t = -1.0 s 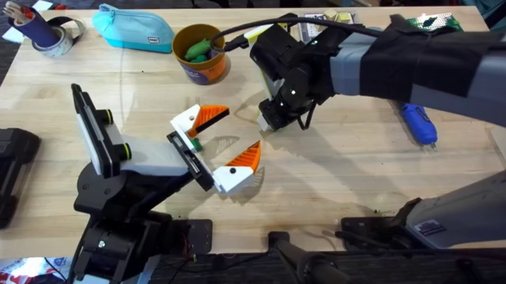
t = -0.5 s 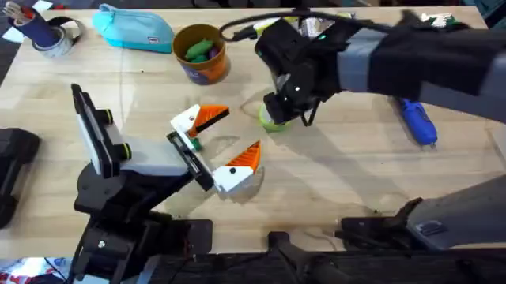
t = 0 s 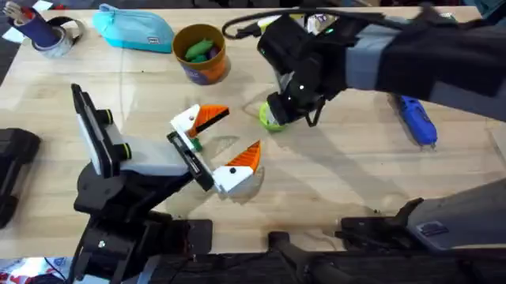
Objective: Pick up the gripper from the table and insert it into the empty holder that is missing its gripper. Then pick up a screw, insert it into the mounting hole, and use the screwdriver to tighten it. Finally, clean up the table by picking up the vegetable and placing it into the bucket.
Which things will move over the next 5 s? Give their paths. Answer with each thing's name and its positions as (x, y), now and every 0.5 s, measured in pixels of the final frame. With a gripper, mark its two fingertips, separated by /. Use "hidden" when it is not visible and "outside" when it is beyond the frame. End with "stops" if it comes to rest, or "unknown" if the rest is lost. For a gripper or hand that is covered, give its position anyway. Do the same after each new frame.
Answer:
robot's right gripper: (280, 119)/(288, 115) (280, 122)/(288, 119) (278, 125)/(286, 122) (283, 124)/(283, 124) (284, 121)/(284, 121) (284, 95)/(284, 95) (230, 78)/(230, 78) (196, 110)/(196, 110) stops

